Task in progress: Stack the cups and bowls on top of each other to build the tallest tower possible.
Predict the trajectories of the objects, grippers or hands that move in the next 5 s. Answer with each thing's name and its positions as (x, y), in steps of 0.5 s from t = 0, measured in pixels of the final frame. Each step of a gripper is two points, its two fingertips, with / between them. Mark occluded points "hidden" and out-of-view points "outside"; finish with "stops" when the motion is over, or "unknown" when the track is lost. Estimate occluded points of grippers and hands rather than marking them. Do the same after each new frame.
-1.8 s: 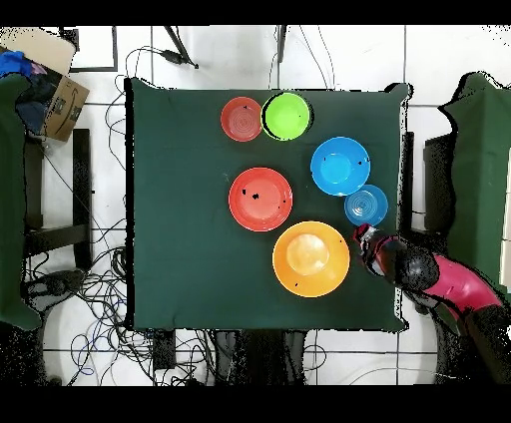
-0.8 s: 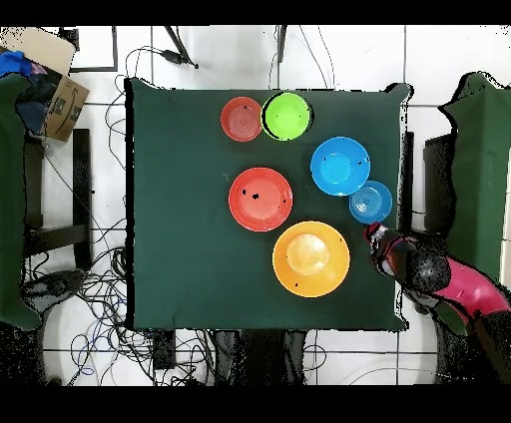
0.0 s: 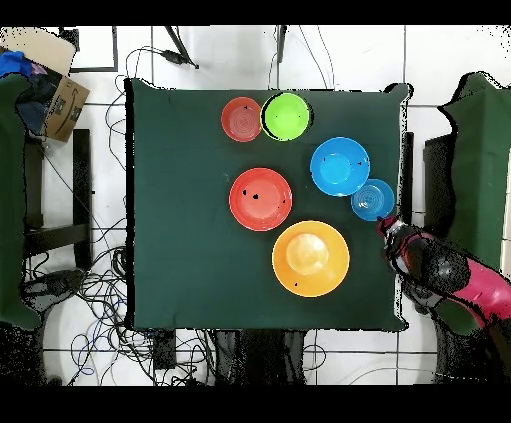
small translucent blue bowl: (373, 200) (373, 200) (373, 200) (373, 200) (372, 198) (367, 195) (364, 198) (372, 201) (384, 203) (391, 197) (393, 182)
gripper: (384, 218)/(393, 228) (386, 214)/(395, 224) (382, 208)/(391, 218) (378, 205)/(386, 215) (372, 203)/(380, 212) (374, 208)/(374, 208) (376, 207)/(376, 207) (390, 211)/(390, 211) (403, 213)/(403, 213) (410, 206)/(410, 206) (414, 189)/(414, 189)

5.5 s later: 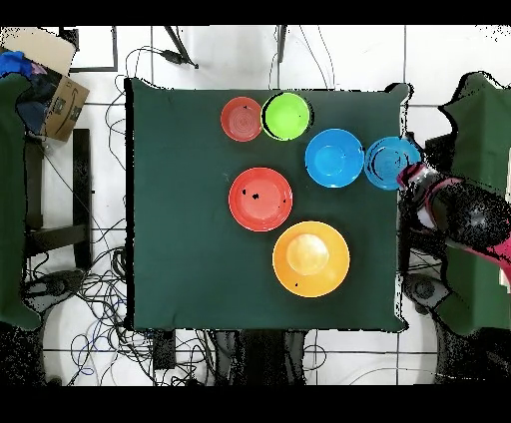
small translucent blue bowl: (392, 164) (384, 147) (371, 140) (363, 136) (357, 136) (330, 128) (316, 128) (313, 126) (310, 121) (308, 117) (310, 116)
gripper: (413, 175)/(413, 175) (405, 157)/(405, 157) (392, 149)/(392, 149) (387, 146)/(387, 146) (380, 145)/(380, 145) (355, 136)/(355, 136) (341, 136)/(341, 136) (341, 135)/(341, 135) (337, 130)/(337, 130) (334, 129)/(334, 129) (337, 126)/(337, 126)

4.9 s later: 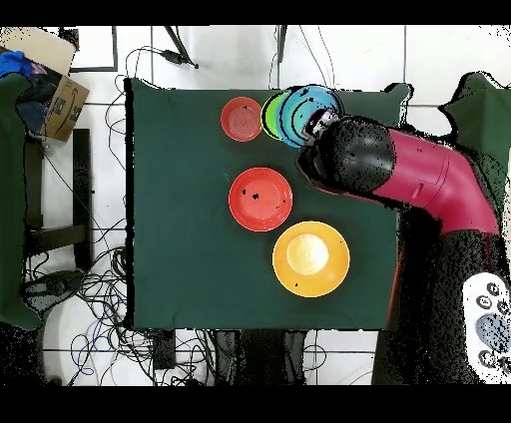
small translucent blue bowl: (310, 117) (311, 113) (291, 121) (255, 117) (256, 118) (245, 130) (227, 138) (224, 142) (225, 155) (218, 163) (214, 161)
gripper: (336, 128)/(336, 128) (339, 125)/(339, 125) (321, 131)/(321, 131) (285, 130)/(285, 130) (283, 132)/(283, 132) (271, 143)/(271, 143) (250, 151)/(250, 151) (248, 155)/(248, 155) (247, 170)/(247, 170) (238, 178)/(238, 178) (233, 175)/(233, 175)

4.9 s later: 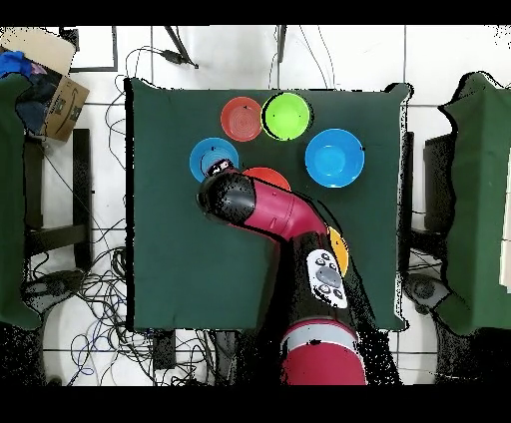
gripper: (233, 175)/(233, 175) (232, 175)/(233, 175) (226, 169)/(237, 181) (227, 167)/(237, 179) (232, 148)/(243, 160) (240, 121)/(251, 135) (242, 115)/(253, 128) (242, 110)/(253, 123) (241, 105)/(252, 118) (236, 109)/(247, 122) (228, 112)/(238, 125)

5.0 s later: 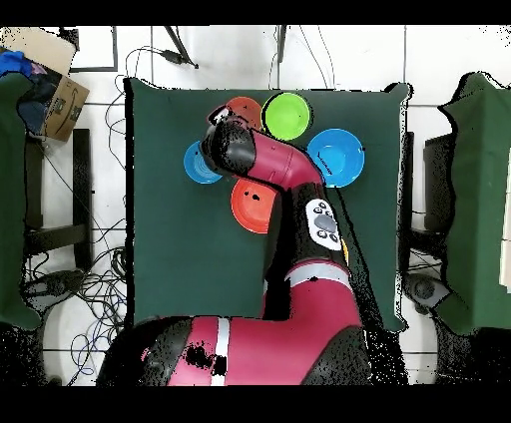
small translucent red bowl: (243, 119) (243, 119) (241, 123) (238, 132) stops
gripper: (228, 112)/(238, 125) (230, 117)/(240, 128) (230, 127)/(240, 138) (224, 133)/(234, 143) (223, 133)/(234, 143) (221, 128)/(232, 138) (221, 117)/(232, 127) (220, 106)/(233, 117) (220, 104)/(233, 116) (218, 117)/(230, 128) (216, 129)/(228, 139)

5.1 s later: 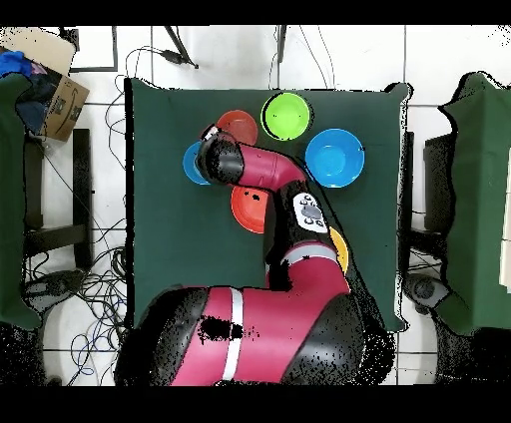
small translucent red bowl: (236, 131) (235, 126) (237, 122) (245, 123) (245, 126) (245, 126) (246, 127) (250, 130) (251, 129) (254, 128) (256, 128)
green bowl: (286, 117) (286, 117) (286, 117) (286, 117) (286, 117) (286, 117) (287, 117) (290, 117) (293, 116) (308, 116) (363, 101)
magenta cup with yellow rim: hidden hidden hidden hidden hidden hidden hidden hidden hidden (301, 123) (319, 120)
gripper: (217, 130)/(228, 140) (218, 121)/(229, 130) (219, 116)/(230, 126) (221, 111)/(232, 121) (222, 101)/(234, 112) (219, 113)/(231, 123) (227, 129)/(238, 138) (229, 130)/(241, 139) (229, 128)/(241, 137) (232, 126)/(237, 130) (237, 122)/(238, 123)

